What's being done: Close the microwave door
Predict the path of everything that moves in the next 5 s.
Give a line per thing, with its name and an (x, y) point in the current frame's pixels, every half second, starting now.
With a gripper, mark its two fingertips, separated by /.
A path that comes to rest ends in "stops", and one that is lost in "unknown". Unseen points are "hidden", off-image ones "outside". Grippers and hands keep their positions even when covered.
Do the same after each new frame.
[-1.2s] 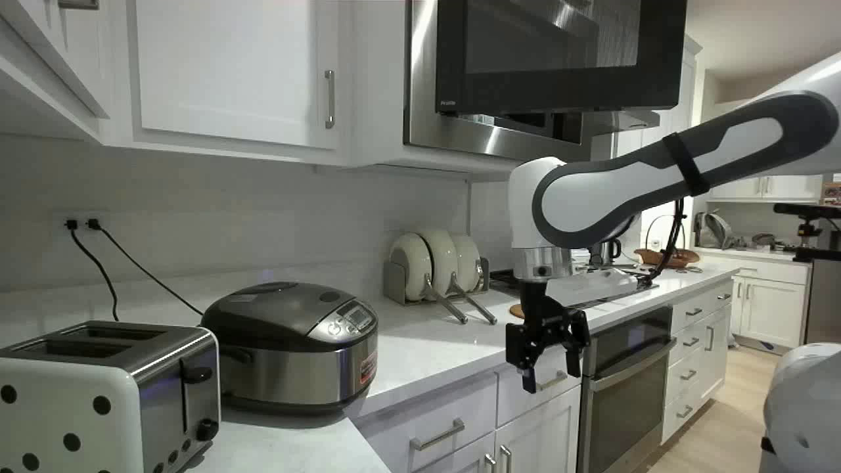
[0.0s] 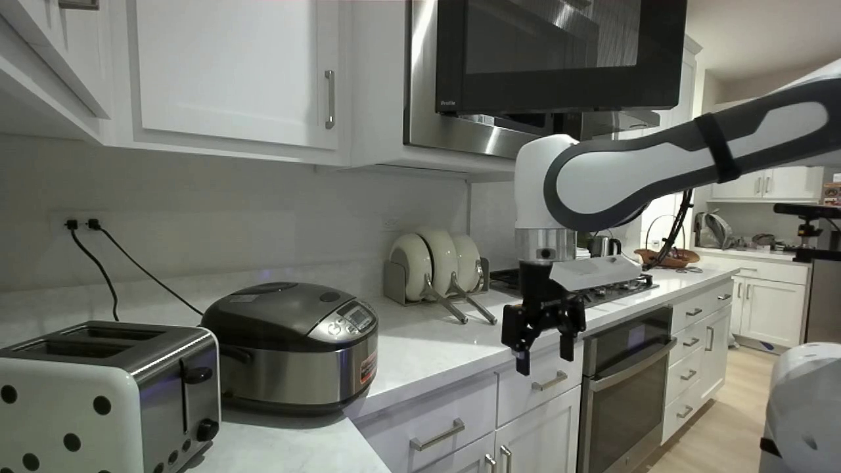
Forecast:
gripper: (562, 359)/(522, 372) (560, 292)/(522, 297) (553, 210)/(515, 205) (530, 142)/(500, 131) (509, 108)/(502, 106) (512, 101)/(511, 101) (528, 74)/(528, 74) (545, 38)/(545, 38) (558, 28)/(557, 28) (556, 62)/(555, 62) (554, 80)/(554, 80)

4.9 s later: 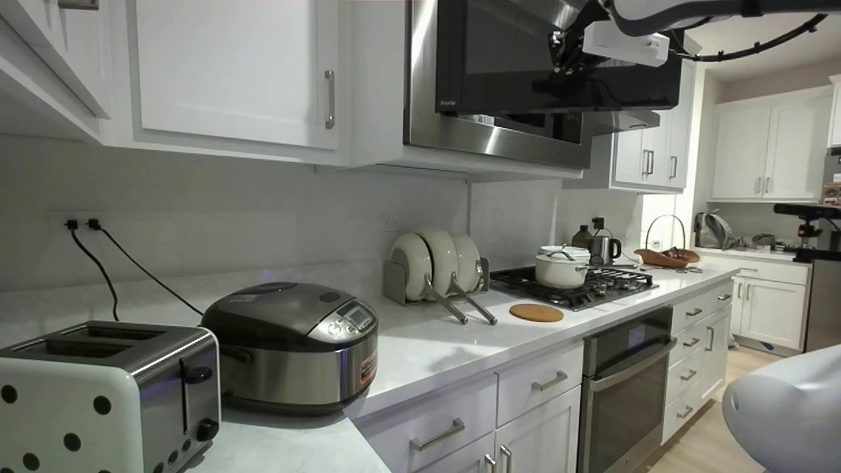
black microwave door: (560, 53) (557, 54) (551, 55) (546, 56) (542, 57) (538, 58) (536, 58) (534, 59) (528, 60) (520, 62) (513, 64)
gripper: (554, 77)/(553, 77) (561, 87)/(561, 87) (570, 90)/(569, 90) (570, 92)/(569, 92) (589, 95)/(589, 95) (589, 102)/(589, 102) (594, 100)/(594, 100) (600, 99)/(600, 99) (584, 109)/(584, 109) (548, 114)/(548, 114) (541, 108)/(541, 108)

